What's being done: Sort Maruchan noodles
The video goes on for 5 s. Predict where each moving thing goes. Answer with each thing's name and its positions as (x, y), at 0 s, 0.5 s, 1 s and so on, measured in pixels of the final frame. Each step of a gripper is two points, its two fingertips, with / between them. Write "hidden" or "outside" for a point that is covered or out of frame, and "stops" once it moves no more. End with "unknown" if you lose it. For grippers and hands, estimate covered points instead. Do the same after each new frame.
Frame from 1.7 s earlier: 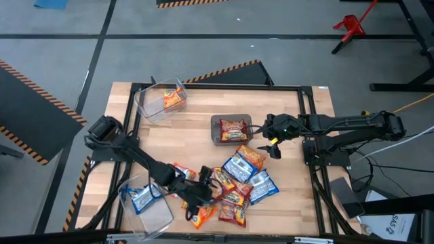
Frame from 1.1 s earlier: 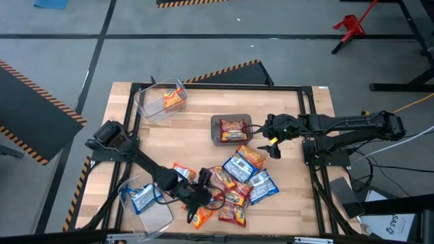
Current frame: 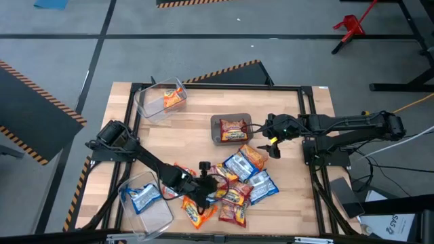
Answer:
dark red Maruchan noodle packet: (222, 177) (223, 171) (227, 157) (237, 130) stops
robot's left gripper: (220, 184)/(220, 184) (227, 171)/(227, 171) (231, 133)/(231, 133) (235, 122)/(235, 122) (234, 120)/(234, 120) (235, 120)/(235, 121) (241, 129)/(243, 132) (243, 128)/(246, 132) (239, 126)/(242, 131) (236, 146)/(238, 151) (226, 183)/(225, 190)
robot's right gripper: (257, 148)/(257, 132) (257, 145)/(258, 129) (264, 133)/(270, 119) (270, 126)/(279, 113) (270, 126)/(279, 114) (270, 127)/(278, 115) (267, 132)/(274, 119) (254, 130)/(261, 116) (245, 134)/(251, 120) (244, 134)/(250, 121) (251, 131)/(256, 117)

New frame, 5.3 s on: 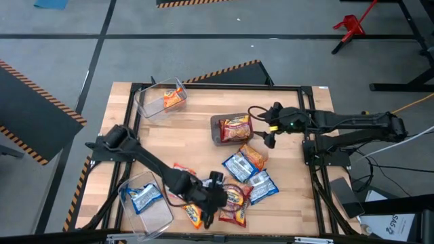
dark red Maruchan noodle packet: (234, 192) (234, 192) (234, 192) (234, 190) (233, 187) (234, 185) (233, 183) (227, 174) (218, 133) (213, 116) (209, 117)
robot's left gripper: (227, 195)/(226, 202) (228, 197)/(227, 203) (226, 201)/(225, 207) (224, 198)/(224, 207) (226, 191)/(225, 202) (228, 186)/(228, 193) (230, 189)/(230, 190) (225, 165)/(225, 166) (217, 123)/(217, 123) (211, 112)/(211, 112) (207, 115)/(207, 115)

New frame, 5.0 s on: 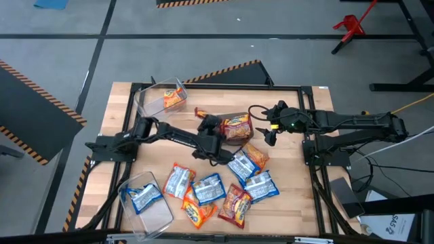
dark red Maruchan noodle packet: (209, 117) (211, 121) (210, 123) (209, 127) (206, 125) stops
robot's left gripper: (207, 115)/(207, 115) (210, 125)/(210, 126) (214, 128)/(210, 131) (218, 129)/(214, 133) (214, 124)/(218, 129) (206, 124)/(213, 127) (209, 130)/(215, 135) (216, 115)/(219, 120) (203, 129)/(206, 135) stops
robot's right gripper: (256, 128)/(262, 114) (256, 131)/(261, 117) (256, 132)/(260, 118) (255, 134)/(260, 119) (256, 134)/(260, 119) (256, 135)/(260, 120) (257, 136)/(261, 121) (257, 136)/(261, 121) (257, 135)/(261, 120) (239, 123)/(245, 109) (212, 110)/(219, 100)

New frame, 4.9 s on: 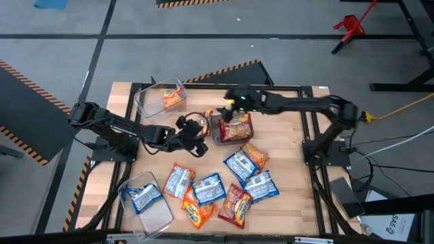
dark red Maruchan noodle packet: (205, 123) (204, 124) (203, 125) (202, 124) (198, 120) (199, 127) (205, 131) (211, 136) (209, 156) (209, 160) (208, 159)
robot's left gripper: (204, 128)/(209, 133) (204, 134)/(208, 139) (204, 133)/(208, 139) (203, 132)/(208, 137) (194, 120)/(199, 125) (182, 123)/(187, 127) (184, 129)/(191, 134) (193, 129)/(197, 136) (199, 127)/(201, 136) (199, 133)/(200, 143) (198, 132)/(200, 142)
robot's right gripper: (216, 109)/(223, 99) (205, 114)/(213, 105) (205, 117)/(212, 109) (206, 113)/(206, 113) (198, 112)/(198, 112) (198, 123)/(198, 123) (206, 121)/(206, 121) (210, 122)/(210, 122) (212, 124)/(212, 124) (228, 162)/(226, 155) (223, 174)/(218, 161)

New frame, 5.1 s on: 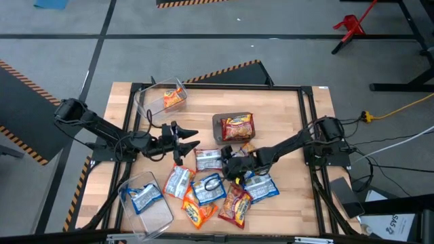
dark red Maruchan noodle packet: (208, 159) (207, 158) (208, 158) (217, 145) (229, 122) (227, 124) (226, 125) (223, 120) (220, 110) (218, 109) (225, 111)
robot's left gripper: (198, 132)/(200, 141) (198, 130)/(200, 139) (197, 129)/(197, 137) (188, 130)/(187, 143) (210, 123)/(212, 136) (225, 122)/(225, 136) (226, 119)/(226, 133) (228, 117)/(229, 123) (220, 104)/(223, 106) (213, 114)/(216, 115) (223, 113)/(225, 114)
robot's right gripper: (222, 172)/(217, 160) (216, 161)/(215, 156) (214, 159)/(214, 159) (226, 129)/(226, 129) (244, 116)/(244, 116) (240, 118)/(240, 118) (240, 120)/(240, 120) (241, 119)/(241, 116) (274, 96)/(279, 84) (277, 94)/(282, 84) (277, 97)/(282, 87)

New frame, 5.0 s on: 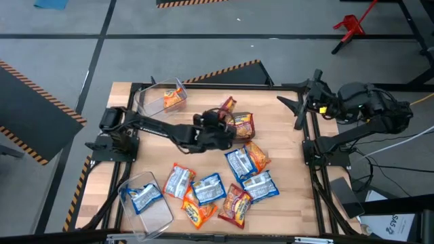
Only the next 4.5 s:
dark red Maruchan noodle packet: (225, 111) (224, 119) (220, 121) (219, 123) (219, 125) stops
blue noodle packet: (241, 163) (241, 163) (241, 163) (241, 163) (241, 163) (241, 163) (241, 163) (239, 164) (235, 165) (225, 167)
orange noodle packet: (254, 157) (254, 157) (254, 157) (254, 157) (254, 157) (254, 157) (254, 157) (254, 157) (253, 158) (245, 160)
robot's left gripper: (223, 113)/(225, 114) (224, 122)/(226, 123) (218, 125)/(220, 126) (217, 128)/(220, 128) (215, 128)/(221, 129) (213, 124)/(222, 126) (212, 128)/(221, 132) stops
robot's right gripper: (277, 97)/(282, 87) (277, 98)/(281, 88) (277, 99)/(281, 89) (277, 100)/(281, 90) (278, 109)/(281, 99) (265, 142)/(266, 134) (255, 157)/(257, 149) (245, 162)/(250, 151) (239, 162)/(244, 151) (229, 165)/(233, 156)

